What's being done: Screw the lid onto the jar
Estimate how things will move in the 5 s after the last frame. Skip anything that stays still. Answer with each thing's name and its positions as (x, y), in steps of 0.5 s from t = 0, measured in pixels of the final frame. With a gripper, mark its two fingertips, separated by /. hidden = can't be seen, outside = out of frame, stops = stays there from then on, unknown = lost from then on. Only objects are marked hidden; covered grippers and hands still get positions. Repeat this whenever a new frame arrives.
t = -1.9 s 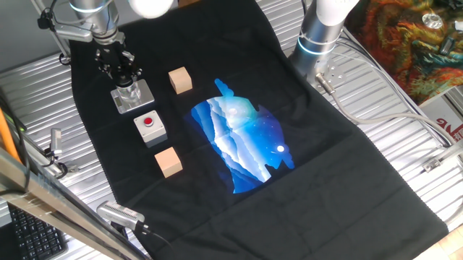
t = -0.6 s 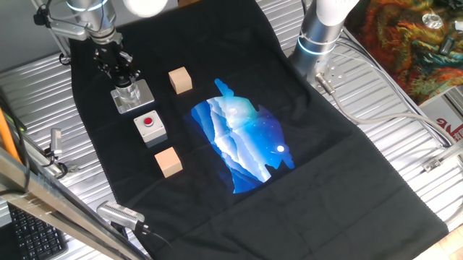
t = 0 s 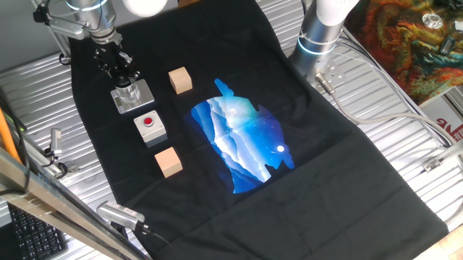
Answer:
gripper: (116, 82)/(133, 79) (116, 81)/(132, 81) (117, 79)/(132, 82) (118, 78)/(131, 82) (119, 77)/(130, 83) (121, 77)/(128, 84) stops

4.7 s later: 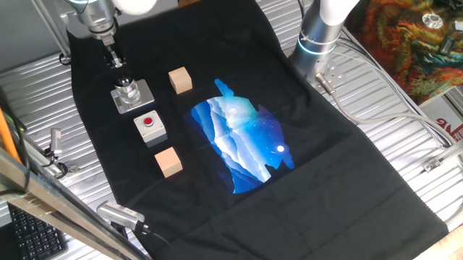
gripper: (122, 74)/(126, 83) (122, 73)/(127, 84) (122, 72)/(127, 85) (122, 73)/(128, 86) (122, 73)/(128, 86) (120, 73)/(129, 85) (118, 73)/(132, 82) (115, 75)/(134, 79) (114, 76)/(135, 77) stops

